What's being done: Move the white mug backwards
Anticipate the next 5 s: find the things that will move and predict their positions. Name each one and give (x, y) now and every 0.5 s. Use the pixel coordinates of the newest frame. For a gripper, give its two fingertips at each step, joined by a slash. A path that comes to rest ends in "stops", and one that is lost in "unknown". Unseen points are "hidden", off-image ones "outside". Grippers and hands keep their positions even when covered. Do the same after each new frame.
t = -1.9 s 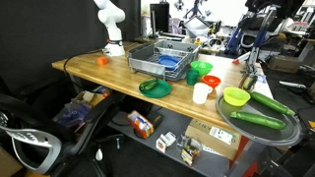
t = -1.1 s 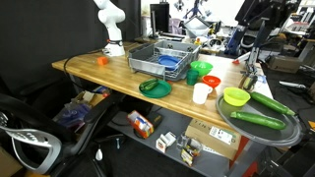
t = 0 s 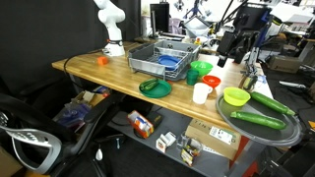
gripper: (235, 62)/(220, 65) (243, 68)/(232, 73) (241, 78)/(240, 86) (231, 81)/(231, 89) (229, 78)/(229, 87) (220, 74)/(223, 86) (214, 80)/(217, 91) (211, 82)/(214, 93) (209, 85)/(211, 94) (208, 89)/(209, 93) (209, 90)/(209, 91)

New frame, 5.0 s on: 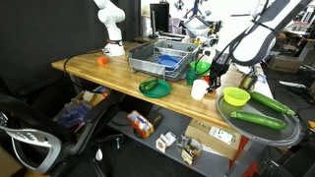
white mug: (200, 89) (203, 79) (219, 60) (236, 62) (240, 69) (232, 69) (223, 70) (224, 74) (225, 77) (227, 78) (227, 79)
gripper: (209, 90)/(209, 91) (211, 81)/(211, 82) (228, 63)/(227, 64) (247, 66)/(246, 67) (248, 75)/(247, 75) (239, 75)/(237, 75) (229, 73)/(228, 74) (229, 80)/(227, 80) (231, 81)/(229, 81) (233, 81)/(225, 80) (237, 78)/(221, 78)

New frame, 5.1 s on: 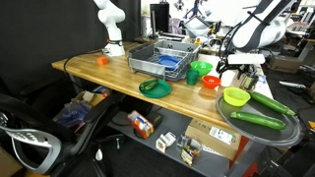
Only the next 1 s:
gripper: (237, 78)/(221, 78) (232, 70)/(215, 74) (237, 80)/(224, 90)

